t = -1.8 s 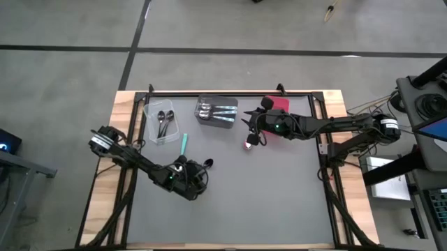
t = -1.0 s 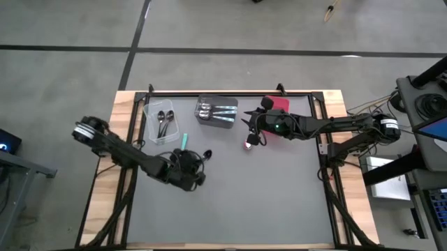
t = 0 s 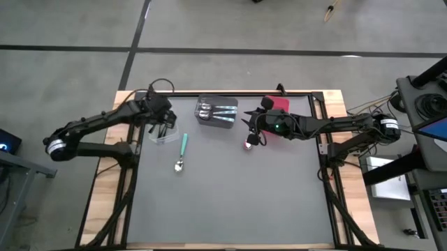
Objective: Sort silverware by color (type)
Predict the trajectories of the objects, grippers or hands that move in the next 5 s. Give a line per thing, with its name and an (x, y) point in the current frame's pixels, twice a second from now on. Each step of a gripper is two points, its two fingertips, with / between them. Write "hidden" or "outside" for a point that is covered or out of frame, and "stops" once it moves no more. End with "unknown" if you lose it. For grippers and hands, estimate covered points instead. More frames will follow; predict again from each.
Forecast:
robot's left gripper: (161, 116)/(161, 116) (162, 117)/(162, 117) (162, 121)/(162, 121) (162, 121)/(163, 121) (164, 121)/(165, 121) (175, 126)/(176, 126) (186, 142)/(187, 143) (191, 149)/(191, 149) (193, 147)/(193, 148) (198, 149)/(199, 149) (197, 151)/(198, 152)
robot's right gripper: (241, 119)/(243, 113) (242, 119)/(244, 114) (242, 119)/(244, 114) (241, 119)/(244, 114) (241, 119)/(244, 114) (241, 119)/(243, 114) (241, 119)/(243, 114) (240, 134)/(243, 131) (238, 141)/(241, 137) (237, 145)/(240, 141) (238, 144)/(241, 140)

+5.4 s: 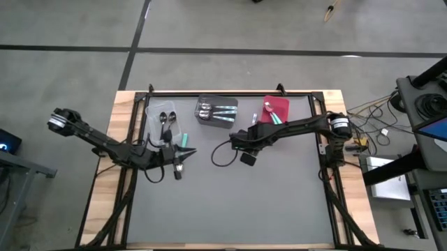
spoon with blue-white patterned handle: (251, 132) (251, 132) (251, 132) (251, 132) (251, 132) (227, 138) (216, 148) (207, 155) (203, 157) (204, 157) (208, 157)
dark gray container: (217, 111) (217, 111) (217, 111) (217, 111) (217, 111) (207, 110) (204, 109) stops
robot's left gripper: (196, 150)/(196, 150) (191, 141)/(192, 141) (191, 140)/(192, 141) (191, 141)/(192, 141) (191, 141)/(192, 142) (191, 141)/(192, 142) (192, 141)/(192, 142) (193, 150)/(194, 151) (191, 143)/(191, 143) stops
robot's right gripper: (251, 147)/(253, 143) (251, 146)/(255, 141) (241, 145)/(246, 140) (243, 149)/(248, 143) (243, 147)/(245, 145) (224, 152)/(225, 152) (219, 163)/(219, 163) (213, 168)/(213, 168) (207, 153)/(207, 153) (200, 151)/(200, 151) (209, 148)/(209, 148)

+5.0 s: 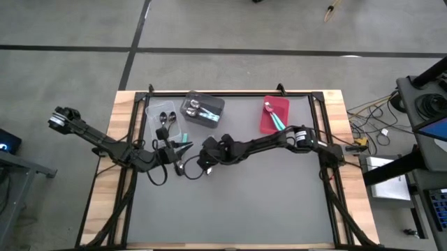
spoon with blue-white patterned handle: (208, 157) (217, 160) (220, 168) (222, 176) (223, 177) (223, 177) (233, 167) (235, 161) (235, 155) (232, 145) (223, 143)
robot's left gripper: (192, 142)/(193, 143) (192, 143)/(192, 143) (192, 143)/(192, 143) (191, 143)/(191, 143) (185, 144)/(186, 145) (182, 141)/(183, 142) (183, 143)/(183, 143) (184, 146)/(184, 146) (185, 148)/(185, 148) (186, 149)/(186, 150) (195, 146)/(198, 153)
robot's right gripper: (209, 148)/(209, 148) (233, 153)/(233, 153) (235, 164)/(235, 164) (220, 165)/(222, 163) (218, 172)/(225, 168) (219, 175)/(225, 171) (231, 168)/(236, 163) (235, 164)/(235, 164) (235, 156)/(235, 155) (233, 141)/(233, 141) (219, 141)/(219, 141)

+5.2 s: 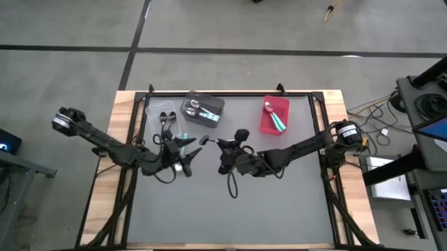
spoon with blue-white patterned handle: (220, 142) (219, 141) (216, 138) (213, 134) (209, 130) (207, 126) (203, 118) (204, 123) (203, 126) (204, 123) (204, 122)
robot's left gripper: (196, 139)/(201, 147) (202, 136)/(207, 144) (203, 132)/(205, 135) (202, 131)/(202, 131) (196, 124)/(196, 124) (193, 122)/(193, 122) (190, 115)/(190, 115) (186, 117)/(186, 117) (179, 119)/(179, 119) (180, 114)/(180, 114) (180, 114)/(180, 114)
robot's right gripper: (218, 140)/(218, 140) (217, 137)/(217, 137) (217, 137)/(217, 137) (216, 137)/(217, 134) (216, 134)/(218, 130) (217, 129)/(217, 129) (217, 129)/(218, 127) (226, 131)/(228, 125) (231, 131)/(232, 127) (222, 128)/(223, 123) (217, 125)/(217, 120)

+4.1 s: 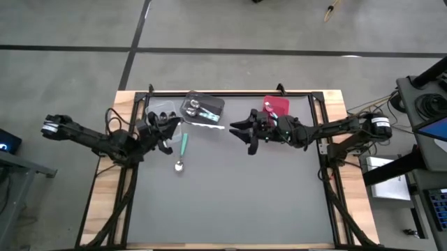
spoon with blue-white patterned handle: (203, 124) (204, 123) (204, 121) (205, 121) (203, 121) (199, 120) (197, 116) (200, 112) (204, 107) (207, 104) (204, 107)
robot's left gripper: (179, 118)/(179, 118) (180, 114)/(180, 114) (180, 113)/(180, 113) (183, 114)/(183, 114) (183, 114)/(183, 114) (182, 113)/(183, 114) (183, 113)/(187, 118) (175, 109)/(183, 115) (176, 110)/(184, 118) (160, 103)/(171, 108) (156, 104)/(167, 109)
robot's right gripper: (230, 129)/(230, 125) (220, 127)/(220, 122) (216, 125)/(216, 120) (215, 125)/(216, 121) (215, 124)/(216, 122) (216, 124)/(216, 123) (216, 121)/(217, 120) (219, 112)/(220, 112) (221, 102)/(221, 102) (213, 101)/(214, 100) (208, 102)/(209, 102)

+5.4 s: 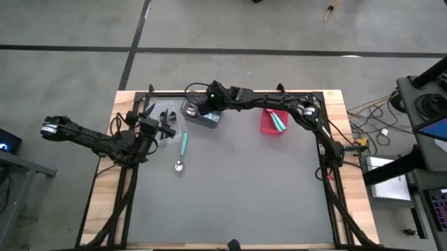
robot's left gripper: (156, 104)/(167, 109) (156, 104)/(167, 109) (156, 104)/(167, 109) (156, 104)/(167, 109) (157, 104)/(168, 109) (160, 106)/(170, 111) (195, 143)/(198, 153) (174, 166)/(180, 173) (178, 162)/(184, 168) (179, 156)/(185, 161) (178, 156)/(184, 161)
robot's right gripper: (208, 104)/(209, 103) (207, 105)/(211, 103) (202, 127)/(203, 125) (215, 121)/(215, 121) (223, 115)/(223, 115) (236, 124)/(236, 124) (240, 119)/(240, 119) stops

